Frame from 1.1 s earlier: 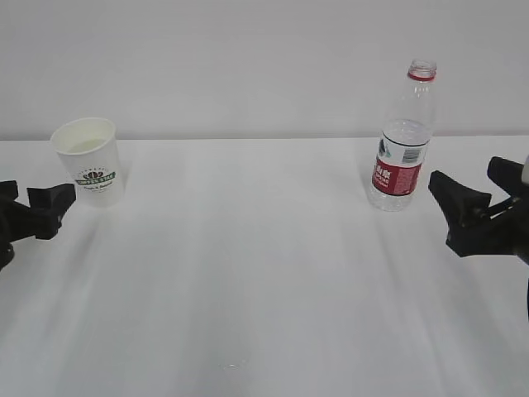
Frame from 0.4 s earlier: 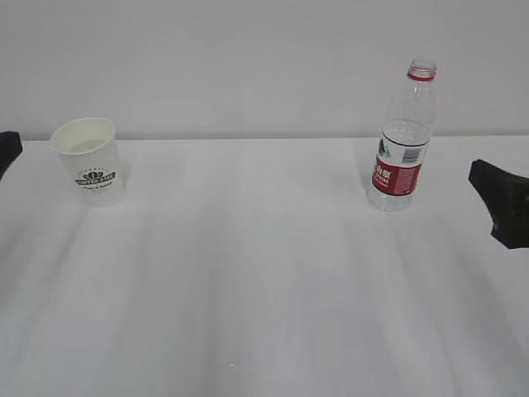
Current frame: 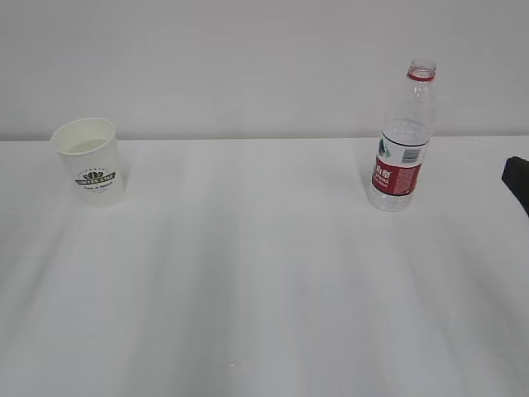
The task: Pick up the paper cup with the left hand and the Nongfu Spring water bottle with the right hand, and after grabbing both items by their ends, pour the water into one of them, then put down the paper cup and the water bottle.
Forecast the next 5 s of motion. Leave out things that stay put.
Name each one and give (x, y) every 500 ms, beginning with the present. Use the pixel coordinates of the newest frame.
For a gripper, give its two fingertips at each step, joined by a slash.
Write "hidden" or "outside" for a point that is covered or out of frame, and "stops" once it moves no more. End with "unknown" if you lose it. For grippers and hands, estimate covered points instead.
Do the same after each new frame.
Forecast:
robot's right gripper: (510, 170)/outside outside outside outside outside outside stops

